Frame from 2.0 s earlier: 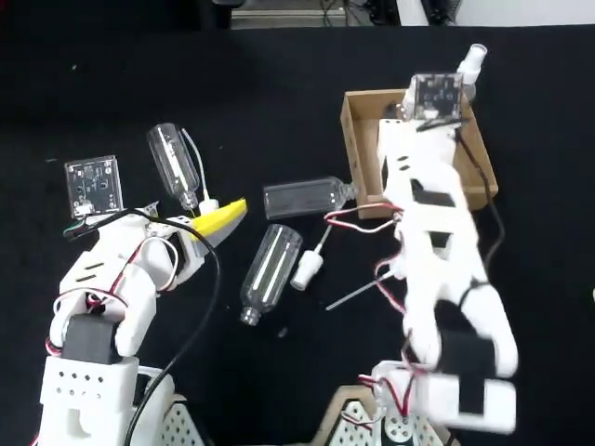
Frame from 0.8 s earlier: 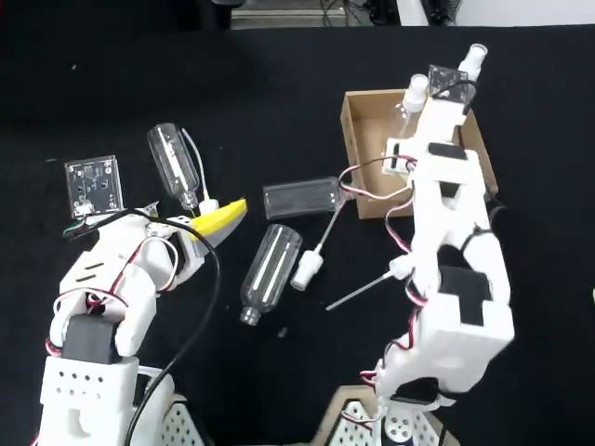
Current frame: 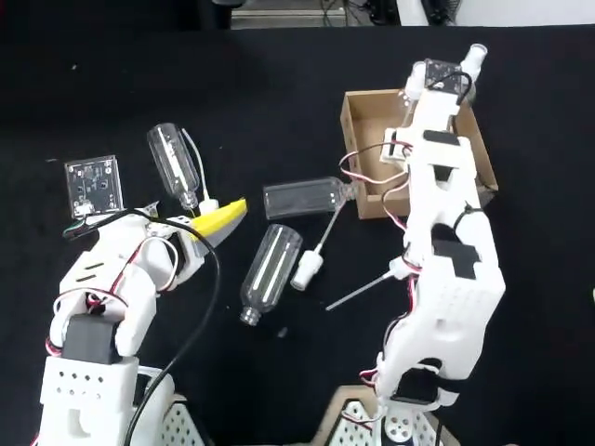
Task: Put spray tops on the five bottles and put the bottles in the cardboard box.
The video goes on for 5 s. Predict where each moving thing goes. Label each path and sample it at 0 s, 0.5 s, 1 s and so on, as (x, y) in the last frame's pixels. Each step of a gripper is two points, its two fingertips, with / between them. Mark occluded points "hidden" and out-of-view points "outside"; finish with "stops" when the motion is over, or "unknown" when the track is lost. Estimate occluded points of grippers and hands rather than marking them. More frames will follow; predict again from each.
clear plastic bottle: (271, 272) (271, 272) (271, 272) (271, 272) (271, 272) (271, 272) (271, 272) (271, 272) (266, 274) (252, 236) (282, 204)
white spray top with tube: (319, 249) (319, 249) (319, 249) (319, 249) (319, 249) (319, 249) hidden (319, 249) (322, 251) (346, 255) (351, 256)
left gripper: (245, 200)/(158, 203) (245, 200)/(158, 203) (245, 200)/(158, 203) (201, 208)/(125, 212) (156, 216)/(93, 220) (114, 224)/(61, 230) (80, 232)/(30, 244) (55, 237)/(9, 253) (55, 237)/(9, 253) (55, 237)/(9, 253) (75, 233)/(28, 249)
right gripper: (393, 118)/(430, 121) (393, 117)/(431, 120) (390, 104)/(435, 111) (355, 145)/(399, 143) (320, 186)/(362, 175) (289, 230)/(322, 208) (273, 283)/(271, 245) (282, 294)/(255, 258) (283, 283)/(255, 265) (262, 252)/(242, 225) (270, 220)/(288, 190)

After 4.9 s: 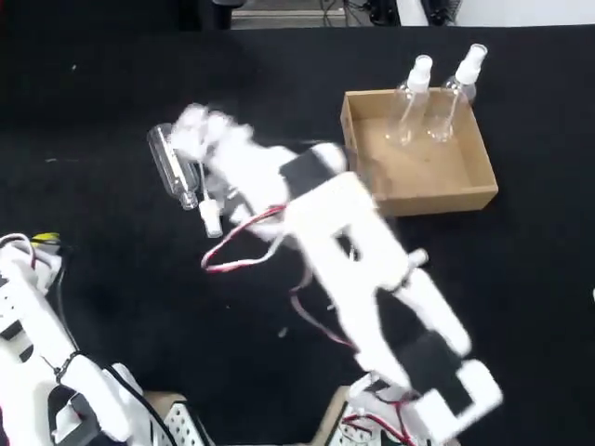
clear plastic bottle: (255, 199) (390, 226) (443, 258) (496, 291) (528, 310) (528, 310) (478, 309) (464, 303) (460, 299) stops
white spray top with tube: (351, 256) (351, 256) (351, 256) (351, 256) (350, 255) (348, 255) (321, 263) (284, 270) (262, 275) stops
left gripper: (59, 235)/(12, 251) (142, 226)/(91, 243) (232, 240)/(183, 253) (321, 254)/(276, 263) (370, 268)/(333, 273) (358, 280)/(337, 281) (323, 290)/(306, 288) (278, 298)/(262, 293) (237, 319)/(223, 309) (225, 318)/(213, 308) (232, 320)/(212, 300)
right gripper: (244, 216)/(258, 183) (374, 234)/(406, 216) (428, 261)/(459, 254) (482, 288)/(511, 292) (514, 305)/(543, 315) (514, 305)/(543, 315) (464, 306)/(493, 313) (450, 301)/(479, 307) (447, 297)/(476, 303) stops

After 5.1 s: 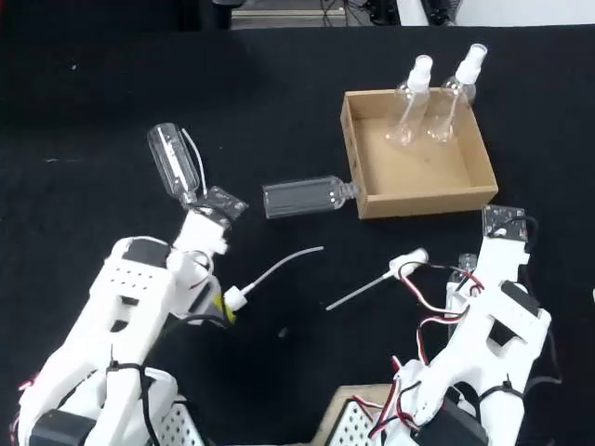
clear plastic bottle: (460, 299) (460, 299) (460, 299) (460, 299) (460, 299) (468, 295) (454, 289) stops
white spray top with tube: (262, 277) (258, 309) (258, 309) (258, 309) (258, 309) (249, 325) (249, 321) (248, 321) (248, 321) (230, 339) (213, 345)
left gripper: (233, 321)/(212, 299) (198, 286)/(173, 294) (232, 281)/(198, 295) (257, 281)/(221, 307) (258, 289)/(227, 311) (248, 297)/(227, 311) (287, 262)/(222, 305) (236, 279)/(210, 301) (263, 266)/(213, 307) (247, 294)/(218, 310) (247, 304)/(208, 310)
right gripper: (447, 297)/(476, 303) (447, 297)/(476, 303) (447, 297)/(476, 303) (447, 297)/(476, 303) (447, 297)/(476, 303) (454, 291)/(484, 296) (440, 286)/(470, 290) stops

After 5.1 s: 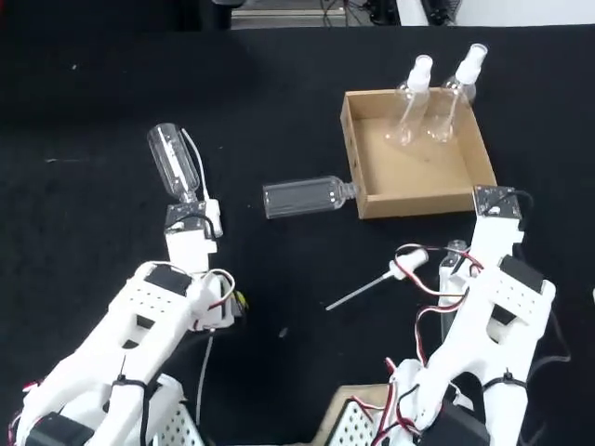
clear plastic bottle: (454, 289) (452, 293) (422, 266) (391, 251) (363, 229) (336, 213) (335, 212) (330, 213) stops
white spray top with tube: (209, 346) (208, 345) (207, 346) (208, 347) (205, 332) (206, 247) (238, 133) (276, 59) (306, 75) (306, 82) (309, 111)
left gripper: (246, 306)/(206, 310) (236, 305)/(205, 309) (228, 308)/(204, 310) (226, 311)/(203, 311) (221, 295)/(199, 296) (221, 208)/(194, 208) (256, 86)/(218, 87) (297, 11)/(252, 11) (332, 40)/(289, 36) (331, 47)/(290, 43) (332, 71)/(293, 66)
right gripper: (440, 286)/(470, 290) (438, 289)/(469, 292) (403, 262)/(440, 261) (369, 248)/(409, 239) (337, 228)/(380, 214) (309, 212)/(353, 197) (306, 205)/(355, 192) (300, 204)/(352, 191) (296, 207)/(349, 193) stops

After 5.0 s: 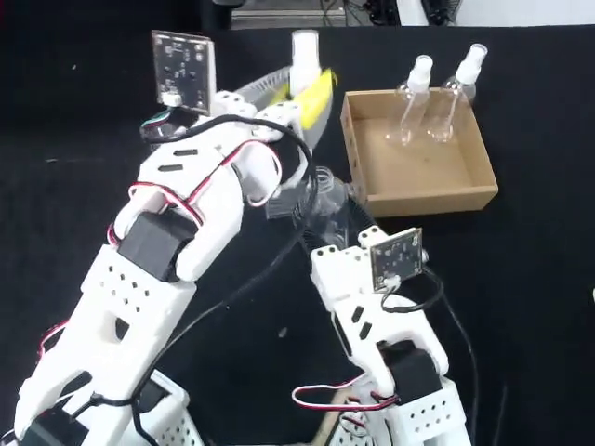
clear plastic bottle: (327, 215) (327, 215) (327, 215) (327, 215) (328, 215) (341, 215) (481, 204) (555, 205) (566, 218) (564, 233) (563, 245)
white spray top with tube: (309, 111) (315, 152) (321, 184) (321, 183) (326, 190) (340, 185) (489, 170) (568, 170) (579, 187) (577, 207) (575, 225)
left gripper: (332, 71)/(293, 66) (357, 125)/(299, 110) (364, 160)/(292, 141) (298, 121)/(234, 117) (318, 153)/(258, 141) (267, 133)/(206, 131) (258, 179)/(203, 176) (270, 220)/(220, 212) (280, 235)/(232, 224) stops
right gripper: (296, 207)/(349, 193) (296, 207)/(349, 193) (296, 207)/(349, 193) (296, 207)/(349, 193) (297, 207)/(350, 193) (312, 206)/(364, 195) (455, 186)/(505, 194) (533, 181)/(577, 201) (546, 193)/(586, 217) (544, 209)/(583, 235) (542, 223)/(582, 252)

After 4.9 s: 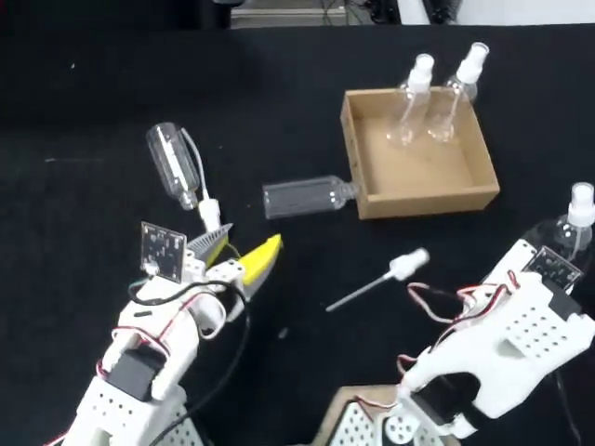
clear plastic bottle: (562, 244) (565, 250) (567, 256) (567, 256) (566, 254) (560, 242) (548, 202) (474, 152) (411, 126) (396, 124) (390, 126)
white spray top with tube: (575, 223) (577, 232) (580, 242) (580, 242) (579, 240) (572, 223) (560, 180) (480, 129) (411, 101) (396, 99) (391, 102)
right gripper: (542, 222)/(581, 249) (544, 226)/(586, 263) (547, 230)/(591, 277) (550, 227)/(589, 270) (551, 223)/(586, 261) (543, 210)/(580, 241) (530, 168)/(572, 191) (452, 124)/(498, 133) (388, 105)/(430, 106) (375, 105)/(414, 105) (370, 108)/(408, 108)

